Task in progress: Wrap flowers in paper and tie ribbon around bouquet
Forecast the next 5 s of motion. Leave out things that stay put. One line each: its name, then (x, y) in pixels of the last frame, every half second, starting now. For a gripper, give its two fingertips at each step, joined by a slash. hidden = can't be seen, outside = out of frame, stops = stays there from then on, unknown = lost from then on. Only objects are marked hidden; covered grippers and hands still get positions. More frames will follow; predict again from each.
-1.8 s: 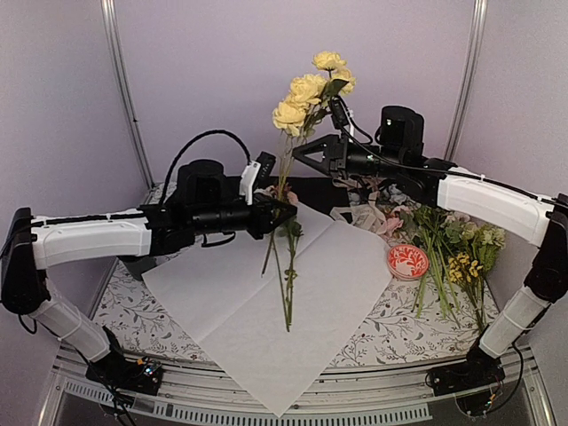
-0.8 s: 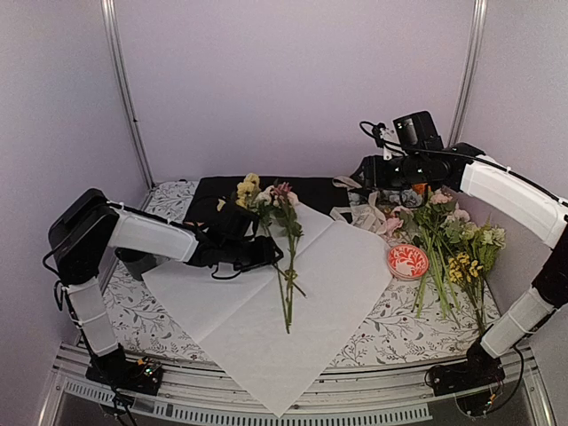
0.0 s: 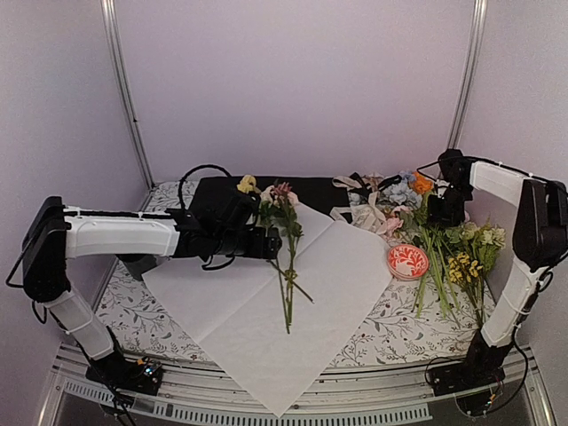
pale blue flower stem: (398, 202) (397, 202) (396, 201) (397, 201) (399, 202) (402, 202) (412, 199) (422, 196) (391, 184) (397, 174) (315, 134)
cream ribbon: (361, 210) (361, 210) (362, 209) (363, 210) (365, 211) (367, 211) (369, 209) (372, 207) (355, 205) (335, 209) (335, 209)
robot's left gripper: (247, 242)/(281, 244) (243, 238)/(277, 243) (245, 240)/(278, 246) (247, 238)/(280, 245) (248, 237)/(281, 245) (249, 236)/(281, 244) (249, 235)/(281, 243) (249, 234)/(281, 243) (249, 234)/(281, 243) (250, 234)/(282, 243) (282, 220)/(303, 237)
robot's right gripper: (428, 223)/(442, 225) (421, 224)/(431, 223) (429, 223)/(431, 223) (464, 166)/(466, 165) (462, 141)/(464, 141) (417, 201)/(418, 200) (454, 206)/(455, 205) (418, 224)/(420, 223) (420, 210)/(421, 210) (421, 206)/(422, 206) (324, 192)/(324, 192)

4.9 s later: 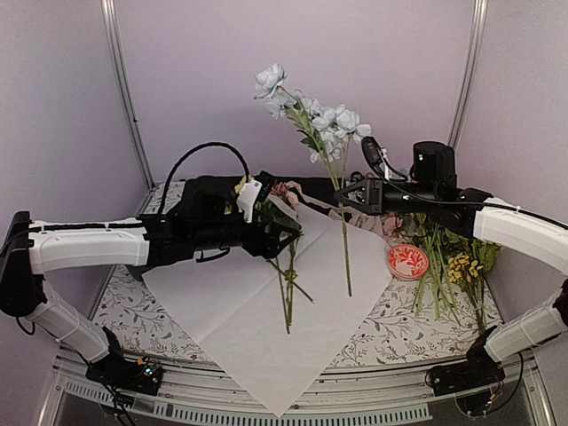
pale blue flower stem: (321, 138) (272, 111) (248, 127) (248, 160) (252, 196) (255, 211) stops
robot's left gripper: (274, 220)/(298, 235) (300, 227)/(303, 233) (280, 226)/(281, 226) (260, 269)/(261, 268) (269, 269)/(270, 269) (262, 277)/(271, 274) (252, 267)/(272, 265) (227, 213)/(258, 213) (217, 207)/(248, 210) stops
robot's right gripper: (337, 194)/(338, 194) (283, 192)/(284, 192) (279, 189)/(291, 185) (332, 189)/(354, 190) (354, 201)/(377, 201) (362, 200)/(386, 199) (383, 193)/(407, 195) (424, 208)/(438, 211) (429, 233)/(439, 234) (430, 240)/(440, 242) (429, 244)/(434, 245)

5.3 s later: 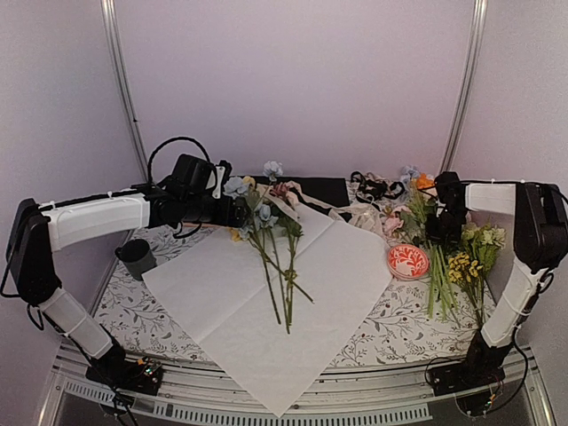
pink rose stem: (403, 231) (405, 231) (406, 231) (406, 231) (412, 211) (436, 138) (422, 101) (280, 194) (278, 225) (280, 231) (280, 231)
pale blush flower stem: (451, 229) (448, 187) (451, 206) (454, 225) stops
robot's left gripper: (219, 209)/(249, 212) (219, 209)/(249, 212) (219, 209)/(249, 212) (219, 208)/(249, 212) (219, 209)/(249, 213) (220, 209)/(250, 213) (218, 209)/(248, 213) (206, 232)/(236, 233) (202, 239)/(232, 240) (198, 247)/(227, 249) (220, 262)/(245, 270)
robot's right gripper: (435, 240)/(436, 241) (453, 218)/(456, 219) (434, 222)/(446, 222) (400, 235)/(417, 233) (412, 231)/(415, 230) (442, 148)/(444, 148) (411, 96)/(413, 97) (269, 191)/(270, 192) (271, 199)/(286, 202) (336, 198)/(362, 195) (362, 234)/(385, 232)

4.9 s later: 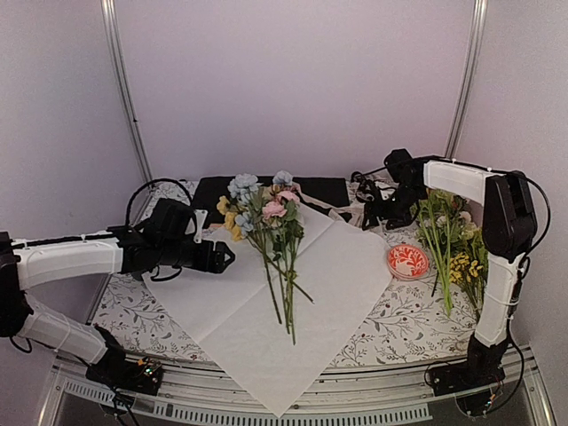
white wrapping paper: (271, 295) (270, 295) (267, 296) (271, 295) (271, 295) (271, 294) (272, 293) (271, 286) (271, 280) stops
robot's left gripper: (209, 254)/(235, 258) (267, 309)/(276, 340) (274, 385)/(261, 423) (283, 382)/(278, 405) (269, 378)/(269, 378) (274, 387)/(265, 416) (273, 372)/(269, 391) (268, 354)/(268, 361) (273, 327)/(273, 327) (273, 318)/(273, 318) (277, 317)/(277, 318)
robot's right gripper: (361, 229)/(385, 228) (356, 240)/(378, 236) (307, 309)/(326, 296) (327, 299)/(352, 290) (310, 316)/(329, 306) (307, 328)/(324, 319) (304, 333)/(320, 324) (301, 338)/(315, 330) (309, 322)/(319, 316) (320, 308)/(323, 301) (317, 319)/(322, 312)

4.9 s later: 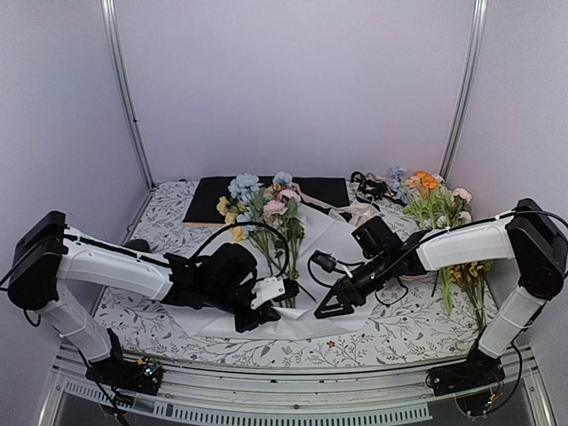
robot's left gripper: (278, 317)/(278, 317) (274, 320)/(274, 320) (264, 289)/(273, 307) (278, 297)/(285, 311) (265, 320)/(272, 326) (265, 322)/(271, 326) (265, 323)/(271, 327) (240, 346)/(247, 348) (195, 367)/(198, 367) (301, 342)/(301, 342) (294, 338)/(294, 338)
robot's right gripper: (317, 315)/(322, 308) (315, 324)/(317, 322) (319, 317)/(320, 317) (319, 317)/(319, 317) (320, 313)/(320, 313) (320, 287)/(328, 285) (311, 337)/(311, 337) (317, 338)/(317, 338) stops

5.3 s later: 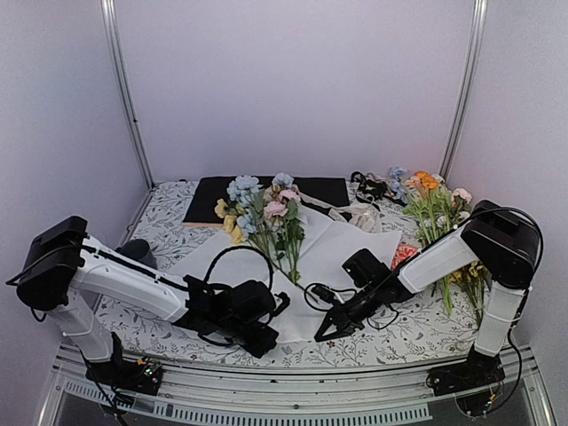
robot's left gripper: (271, 345)/(272, 346) (250, 345)/(250, 346) (258, 339)/(259, 339) (233, 343)/(233, 343) (201, 351)/(202, 351) (216, 319)/(216, 319) (233, 330)/(233, 330) (218, 322)/(218, 322) (280, 326)/(280, 326) (272, 340)/(272, 340) (257, 343)/(257, 343)

